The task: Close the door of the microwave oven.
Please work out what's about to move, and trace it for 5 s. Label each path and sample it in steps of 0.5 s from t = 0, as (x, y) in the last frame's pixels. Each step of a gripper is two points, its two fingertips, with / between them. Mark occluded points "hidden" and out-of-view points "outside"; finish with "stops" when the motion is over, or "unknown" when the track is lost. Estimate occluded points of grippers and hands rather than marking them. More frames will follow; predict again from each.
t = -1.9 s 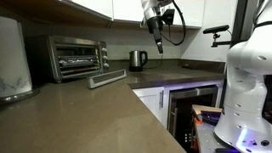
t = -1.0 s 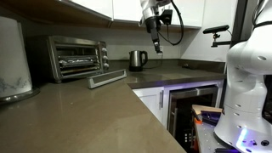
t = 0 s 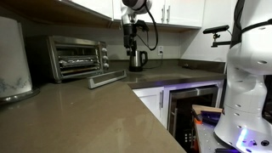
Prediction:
gripper: (135, 56)/(129, 56) (132, 57)/(126, 57) (128, 61)/(121, 62) (122, 69)/(117, 71) (119, 78)/(117, 78) (116, 82)/(116, 82) (115, 81)/(114, 81) (113, 81)/(113, 81) (113, 81)/(113, 81) (113, 81)/(113, 81) (116, 78)/(116, 78)

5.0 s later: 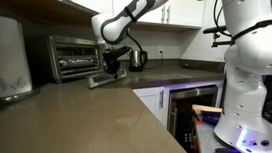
glass oven door with silver handle: (97, 76) (97, 76) (97, 75) (96, 73) (96, 71) (96, 69) (95, 68) (94, 66) (94, 67) (95, 69) (96, 71)
gripper: (116, 78)/(116, 78) (117, 77)/(117, 77) (119, 74)/(119, 74) (119, 70)/(119, 70) (118, 66)/(118, 66) (117, 64)/(117, 64) (116, 62)/(116, 62) (115, 59)/(115, 59) (114, 56)/(114, 56) stops

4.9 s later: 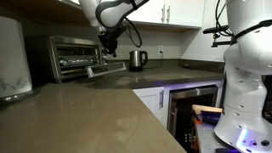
glass oven door with silver handle: (96, 71) (97, 74) (97, 76) (97, 76) (97, 76) (97, 76) (97, 76) (97, 75) (97, 74) (96, 73) (96, 71)
gripper: (115, 56)/(115, 56) (114, 61)/(114, 61) (113, 66)/(113, 66) (114, 71)/(113, 71) (117, 70)/(117, 70) (116, 73)/(116, 73) (116, 75)/(116, 75) (116, 73)/(116, 73) (115, 71)/(115, 71) (115, 69)/(115, 69) (114, 67)/(114, 67)

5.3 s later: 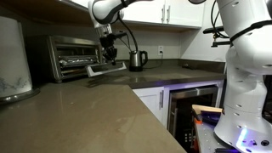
glass oven door with silver handle: (96, 71) (96, 73) (97, 75) (97, 76) (97, 76) (97, 76) (97, 76) (97, 76) (97, 75) (96, 71) (96, 70)
gripper: (115, 65)/(115, 65) (117, 63)/(117, 63) (116, 63)/(116, 63) (114, 67)/(114, 67) (116, 71)/(116, 72) (116, 72)/(116, 72) (119, 72)/(119, 72) (119, 74)/(119, 74) (118, 72)/(118, 73) (117, 66)/(117, 66) (118, 62)/(118, 62)

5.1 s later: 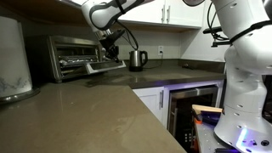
glass oven door with silver handle: (96, 69) (94, 67) (91, 64) (90, 62) (89, 61) (89, 61) (90, 62) (91, 63) (91, 63) (88, 61) (85, 58)
gripper: (118, 62)/(118, 62) (117, 60)/(117, 60) (116, 54)/(116, 54) (116, 52)/(116, 52) (116, 49)/(115, 49) (115, 46)/(115, 46) (115, 43)/(115, 43) (120, 52)/(120, 52) (120, 58)/(120, 58) (118, 55)/(118, 55) (113, 49)/(113, 49)

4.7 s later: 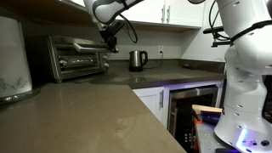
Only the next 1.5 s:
glass oven door with silver handle: (87, 60) (84, 58) (81, 57) (79, 56)
gripper: (116, 52)/(116, 52) (112, 48)/(112, 48) (113, 45)/(113, 45) (107, 47)/(107, 47)

